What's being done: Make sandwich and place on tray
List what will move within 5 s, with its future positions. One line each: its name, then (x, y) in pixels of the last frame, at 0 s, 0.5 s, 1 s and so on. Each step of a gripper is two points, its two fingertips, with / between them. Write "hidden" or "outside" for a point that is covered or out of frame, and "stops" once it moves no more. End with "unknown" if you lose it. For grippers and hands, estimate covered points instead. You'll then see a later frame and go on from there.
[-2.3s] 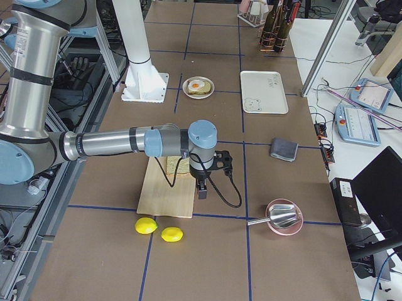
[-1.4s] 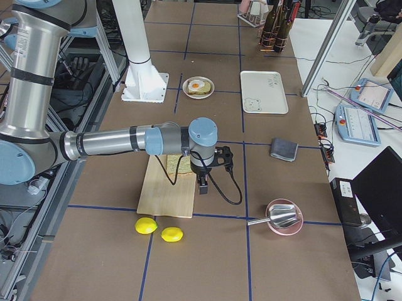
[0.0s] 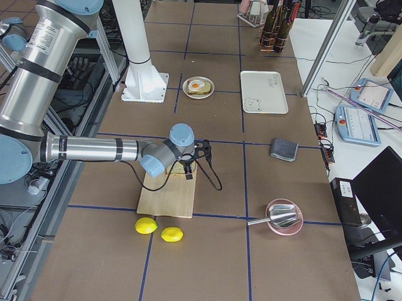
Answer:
bread slice: (179, 166) (179, 166) (179, 166) (179, 166) (179, 166) (179, 166) (179, 166) (179, 161) (179, 156) (186, 130) (193, 104)
robot's right gripper: (187, 157)/(189, 175) (183, 160)/(186, 177) (180, 159)/(180, 175) (180, 163)/(179, 176) (180, 166)/(179, 176) (179, 168)/(179, 176) (179, 172)/(179, 174) (179, 171)/(179, 172) (180, 163)/(180, 164) (191, 140)/(191, 141) (200, 99)/(200, 100)

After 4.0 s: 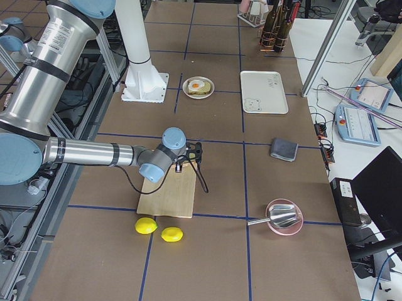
bread slice: (179, 156) (186, 130) (193, 104) (199, 83) stops
robot's left gripper: outside outside outside outside outside outside outside outside outside outside (217, 18)/(213, 19)
robot's right gripper: (180, 163)/(180, 164) (191, 140)/(191, 141) (200, 99)/(200, 100) (196, 85)/(196, 86) (196, 84)/(196, 85) (196, 84)/(196, 85) (196, 85)/(196, 86) (196, 84)/(196, 88) (198, 78)/(195, 91) (201, 89)/(197, 104) (205, 103)/(200, 118)

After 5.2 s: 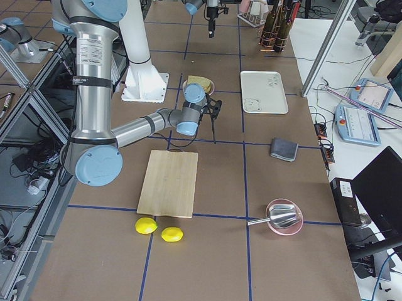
bread slice: (199, 83) (199, 83) (199, 83) (199, 83) (199, 83) (199, 83) (199, 83) (199, 83) (209, 83) (227, 83) (245, 84)
white plate with egg toast: (198, 88) (198, 88) (198, 88) (198, 88) (198, 88) (198, 88) (198, 88) (198, 88) (208, 88) (227, 89) (246, 89)
robot's left gripper: (211, 35)/(210, 36) (200, 62)/(201, 64) (199, 69)/(199, 71) (198, 73)/(198, 74) (197, 74)/(197, 75) (197, 75)/(198, 76) (198, 77)/(198, 78) (197, 78)/(198, 79) (197, 77)/(197, 77) (207, 74)/(207, 74) (235, 79)/(235, 79)
robot's right gripper: (206, 104)/(200, 120) (206, 106)/(200, 121) (207, 111)/(201, 127) (204, 122)/(202, 139) (203, 130)/(204, 147) (204, 133)/(207, 150) stops

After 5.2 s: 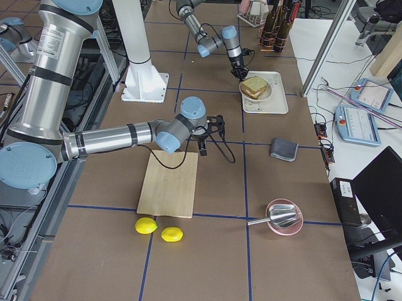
robot's left gripper: (243, 81)/(244, 81) (247, 85)/(248, 85) (249, 83)/(251, 83) (243, 76)/(247, 76) (227, 55)/(230, 55) (224, 23)/(223, 25) outside outside stops
robot's right gripper: (202, 135)/(204, 152) (202, 135)/(204, 152) (202, 134)/(204, 152) (202, 135)/(204, 152) (204, 138)/(205, 155) (200, 148)/(201, 167) (197, 159)/(200, 179) (195, 165)/(198, 186) (194, 170)/(197, 190) (197, 170)/(199, 190) (199, 168)/(201, 189)

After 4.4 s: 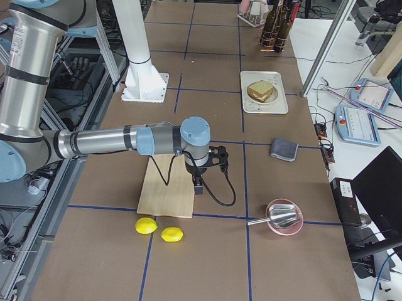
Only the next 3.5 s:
robot's right gripper: (196, 170)/(198, 191) (199, 169)/(200, 189) (201, 166)/(202, 187) (200, 166)/(201, 186) (203, 160)/(206, 180) (204, 156)/(208, 175) (202, 166)/(204, 186) (198, 174)/(198, 195)

